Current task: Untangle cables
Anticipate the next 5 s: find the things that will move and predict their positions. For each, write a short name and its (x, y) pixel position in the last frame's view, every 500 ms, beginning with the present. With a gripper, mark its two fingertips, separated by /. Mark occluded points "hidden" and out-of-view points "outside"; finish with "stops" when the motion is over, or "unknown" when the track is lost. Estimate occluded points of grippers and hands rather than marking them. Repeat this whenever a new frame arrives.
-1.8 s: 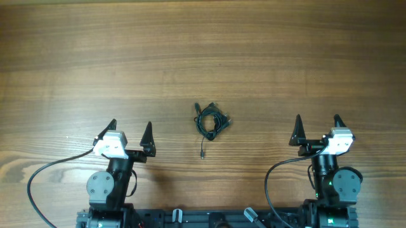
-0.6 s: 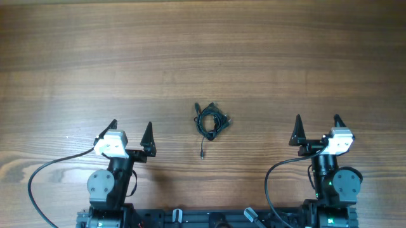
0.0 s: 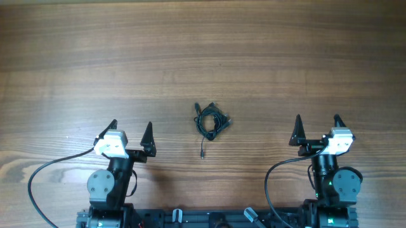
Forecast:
black cable bundle: (211, 122) (211, 122) (211, 122) (211, 122) (211, 122) (209, 124) (207, 122) (207, 119) (207, 119) (207, 118) (204, 116)
robot's left gripper: (117, 120)/(150, 122) (114, 108)/(150, 119) (115, 102)/(146, 109) (150, 78)/(179, 74) (186, 107)/(210, 107) (193, 119)/(201, 121) (192, 120)/(194, 119) (200, 107)/(229, 105) (190, 94)/(213, 113) (190, 98)/(205, 116) (194, 102)/(194, 102)

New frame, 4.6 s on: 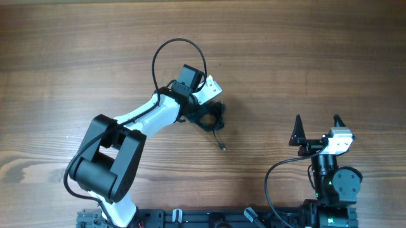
black cable bundle: (207, 118) (203, 116) (198, 114) (195, 113) (195, 113) (196, 112) (198, 104) (202, 101) (206, 113) (208, 123) (197, 116)
robot's left gripper: (195, 98)/(204, 111) (190, 102)/(190, 102) (174, 116)/(191, 103) (178, 110)/(192, 109) (180, 116)/(190, 115) (185, 113)/(185, 113) (184, 106)/(184, 106) (185, 101)/(186, 101) (178, 100)/(178, 100) (197, 120)/(197, 120) (187, 117)/(187, 117)
robot's right gripper: (299, 116)/(334, 116) (299, 116)/(334, 116) (299, 116)/(334, 116) (299, 116)/(334, 116) (299, 116)/(334, 116) (299, 116)/(334, 116) (297, 116)/(330, 116) (276, 122)/(287, 125) (244, 119)/(250, 112) (224, 134)/(225, 128) (224, 125)/(224, 124)

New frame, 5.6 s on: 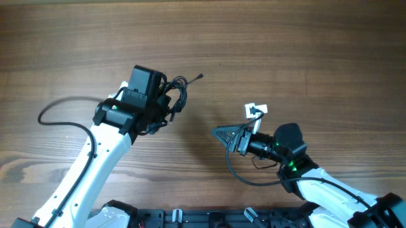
black cable bundle: (177, 96) (198, 104) (214, 104) (217, 104) (221, 103) (220, 100) (210, 94) (230, 105) (236, 104) (225, 95) (215, 87)
robot's left gripper: (162, 107)/(162, 107) (188, 122)/(188, 122) (203, 122)/(203, 122) (197, 118)/(198, 118) (206, 113)/(206, 113) (220, 108)/(220, 108) (205, 90)/(205, 90) (221, 103)/(221, 103) (233, 109)/(233, 109) (235, 124)/(235, 124) (213, 96)/(213, 96)
robot's right gripper: (213, 130)/(219, 128) (206, 127)/(209, 128) (207, 126)/(208, 127) (212, 123)/(212, 123) (219, 116)/(219, 116) (223, 113)/(225, 114) (247, 104)/(257, 106) (245, 111)/(254, 107) (248, 102)/(256, 101) (270, 91)/(281, 100) (248, 110)/(253, 110)

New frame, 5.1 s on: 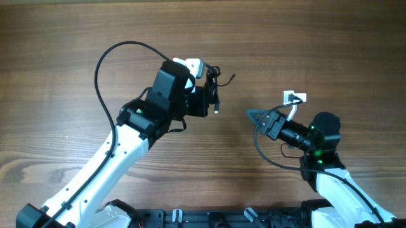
black cable bundle: (214, 86) (232, 96) (234, 97) (235, 98) (229, 96) (230, 96) (245, 103) (227, 100) (231, 105) (246, 113) (246, 112)
robot's left gripper: (211, 95)/(211, 95) (227, 107)/(227, 107) (233, 110)/(233, 110) (222, 98)/(222, 98) (212, 91)/(212, 90) (225, 103)/(225, 103) (245, 113)/(245, 113) (215, 89)/(215, 89) (234, 120)/(234, 120) (220, 105)/(240, 117) (240, 101)/(242, 100)
robot's right gripper: (247, 111)/(251, 111) (233, 117)/(233, 118) (238, 110)/(238, 110) (249, 104)/(252, 104) (236, 115)/(238, 117) (237, 109)/(238, 109) (236, 109)/(236, 109) (240, 106)/(245, 106) (235, 121)/(244, 104) (243, 107)/(244, 107) (244, 107)/(244, 108)

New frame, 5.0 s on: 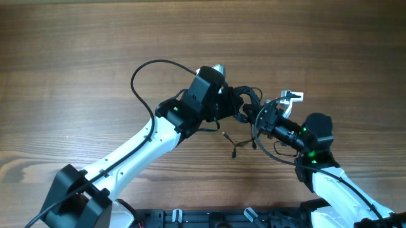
black cable bundle: (246, 111) (231, 99) (223, 96) (224, 96) (229, 98) (229, 103) (230, 110) (228, 106) (220, 96) (211, 89) (215, 92)
robot's left gripper: (240, 101)/(241, 100) (220, 89)/(221, 89) (223, 89)/(223, 89) (213, 84)/(214, 84) (218, 89)/(219, 89) (219, 97)/(219, 97) (222, 100)/(222, 100) (210, 92)/(210, 91) (212, 85)/(212, 85) (205, 81)/(205, 81) (207, 84)/(207, 84)
robot's right gripper: (245, 107)/(245, 108) (242, 109)/(253, 109) (236, 123)/(243, 117) (243, 117)/(248, 133) (246, 112)/(246, 119) (246, 114)/(246, 114) (247, 109)/(247, 109) (246, 106)/(248, 113) (246, 110)/(248, 117) (227, 119)/(229, 120) (230, 108)/(230, 108)

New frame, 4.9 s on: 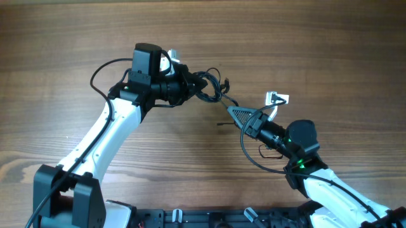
black cable bundle: (213, 91) (222, 99) (239, 112) (236, 113) (233, 114) (232, 118) (235, 125) (229, 128) (229, 130) (231, 126) (232, 121)
robot's left gripper: (206, 84)/(206, 84) (218, 92)/(219, 92) (238, 102)/(238, 102) (245, 96)/(245, 96) (226, 96)/(226, 96) (234, 106)/(234, 106) (238, 114)/(238, 114) (233, 115)/(234, 115) (231, 121)/(231, 121) (233, 120)/(233, 120) (236, 122)/(236, 122)
robot's right gripper: (229, 108)/(230, 109) (231, 105)/(231, 105) (235, 108)/(235, 108) (235, 105)/(240, 110) (244, 102)/(256, 103) (244, 105)/(256, 107) (262, 93)/(273, 107) (259, 91)/(271, 99) (261, 98)/(269, 100) (246, 129)/(249, 114) (234, 128)/(235, 126)

